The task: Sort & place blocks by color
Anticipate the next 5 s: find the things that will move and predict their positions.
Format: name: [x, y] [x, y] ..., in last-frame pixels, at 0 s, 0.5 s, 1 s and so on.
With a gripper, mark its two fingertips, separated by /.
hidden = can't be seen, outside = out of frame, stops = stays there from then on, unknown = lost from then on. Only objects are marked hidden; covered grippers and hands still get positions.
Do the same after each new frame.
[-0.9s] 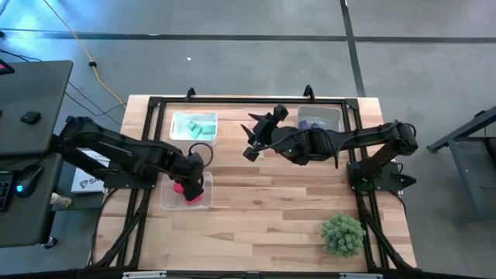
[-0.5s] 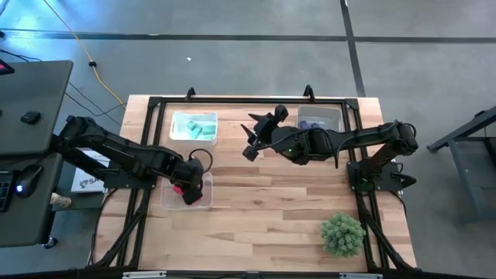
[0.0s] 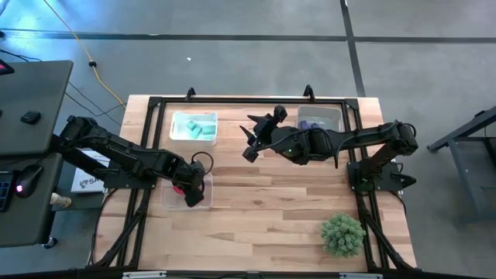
robot's left gripper: [197, 189]/[197, 190] [197, 186]/[198, 189] [202, 170]/[202, 174] [201, 167]/[201, 170] [199, 170]/[199, 173] stops
robot's right gripper: [241, 126]/[248, 117] [241, 126]/[248, 117] [241, 127]/[247, 118] [238, 131]/[245, 122] [239, 133]/[245, 124] [250, 131]/[255, 122] [291, 112]/[297, 103] [319, 130]/[321, 121] [321, 151]/[321, 143] [314, 159]/[315, 152] [312, 162]/[313, 155]

